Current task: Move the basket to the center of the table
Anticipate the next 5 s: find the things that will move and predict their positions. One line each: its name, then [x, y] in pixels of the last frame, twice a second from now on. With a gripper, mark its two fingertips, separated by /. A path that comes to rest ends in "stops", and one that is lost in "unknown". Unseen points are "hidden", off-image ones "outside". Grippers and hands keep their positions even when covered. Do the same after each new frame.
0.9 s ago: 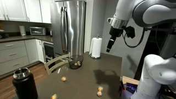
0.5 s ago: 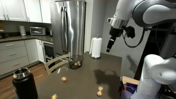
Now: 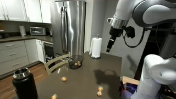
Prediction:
gripper: [111, 46]/[108, 51] [110, 46]/[107, 51] [101, 45]/[98, 50] [91, 42]/[86, 45] [82, 43]/[77, 45] [80, 48]/[75, 51] [80, 52]/[75, 55] [77, 55]/[73, 58] [76, 58]/[72, 62] [76, 62]/[72, 65] [76, 63]/[73, 66]

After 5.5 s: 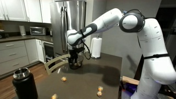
black wire mesh basket: [76, 62] [76, 62] [78, 62] [78, 61] [79, 61] [81, 66] [84, 72] [84, 76] [83, 79] [82, 79] [81, 80]
gripper: [76, 63]/[72, 66] [76, 65]/[74, 67] [75, 65]/[75, 65] [74, 61]/[74, 62] [76, 60]/[76, 60] [79, 67]/[79, 67] [84, 75]/[84, 76] [87, 80]/[87, 81] [86, 83]/[86, 84] [86, 84]/[86, 84] [85, 80]/[87, 85]

